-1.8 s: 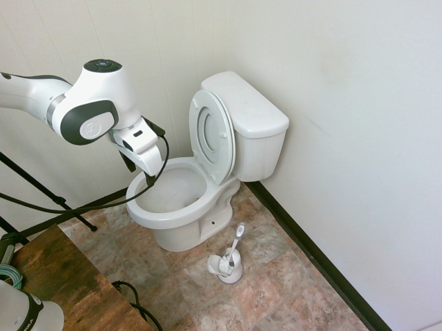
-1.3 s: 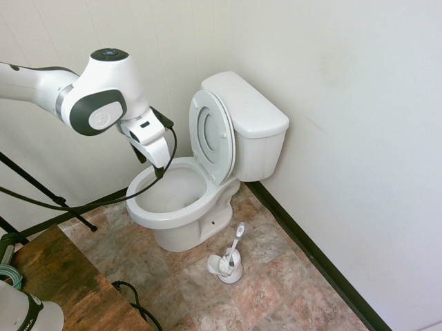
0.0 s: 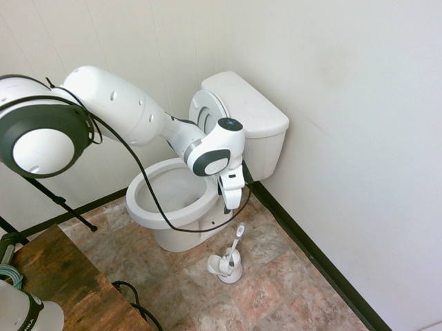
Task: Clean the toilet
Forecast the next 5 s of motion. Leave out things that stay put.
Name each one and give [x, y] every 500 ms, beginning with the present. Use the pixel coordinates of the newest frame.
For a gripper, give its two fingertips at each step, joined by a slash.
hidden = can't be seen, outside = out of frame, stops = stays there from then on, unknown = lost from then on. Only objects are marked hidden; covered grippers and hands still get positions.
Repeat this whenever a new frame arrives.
robot gripper: [220, 194]/[227, 213] [228, 200]/[233, 218] [230, 206]/[235, 225] [232, 213]/[236, 232] [234, 219]/[237, 239] [235, 221]/[238, 240] [237, 226]/[239, 237] [239, 229]/[241, 235] [239, 231]/[240, 235] [235, 232]/[236, 237] [231, 228]/[232, 233]

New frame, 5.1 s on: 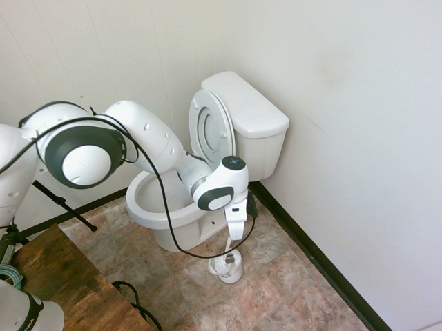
white toilet brush: [226, 246] [221, 239] [203, 205] [182, 170] [167, 150] [168, 161] [172, 166] [177, 169] [174, 175] [171, 181] [177, 183]
robot gripper: [231, 228]/[231, 232] [221, 216]/[222, 221] [199, 180]/[200, 184] [174, 142]/[176, 145] [156, 123]/[160, 126] [156, 138]/[160, 140] [161, 142]/[165, 144] [167, 145]/[170, 147] [162, 150]/[166, 152] [157, 155]/[161, 158] [166, 157]/[169, 159]

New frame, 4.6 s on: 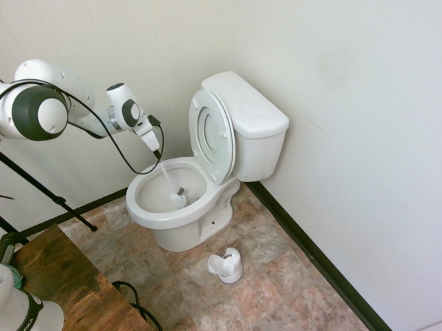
white toilet brush: [171, 182] [179, 183] [187, 183] [191, 180] [188, 171] [184, 164] [180, 159] [176, 153] [194, 177] [213, 202] [224, 218]
robot gripper: [156, 157]/[160, 159] [168, 157]/[172, 159] [180, 157]/[184, 159] [186, 154]/[190, 156] [180, 143]/[184, 145] [176, 133]/[179, 136] [172, 125]/[176, 127] [168, 116]/[172, 119] [188, 143]/[192, 147] [210, 173]/[213, 177] [224, 194]/[226, 199]

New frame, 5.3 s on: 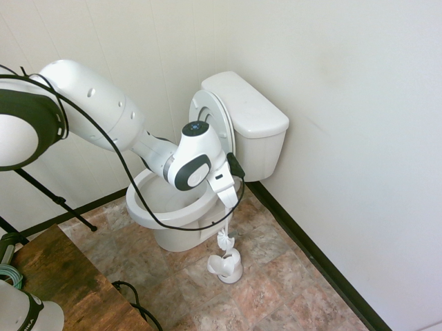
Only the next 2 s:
white toilet brush: [227, 223] [222, 236] [222, 243] [227, 248] [230, 250]
robot gripper: [227, 201]/[229, 206] [223, 217]/[225, 222] [224, 226]/[226, 231] [231, 231]/[232, 236] [233, 229]/[238, 241]

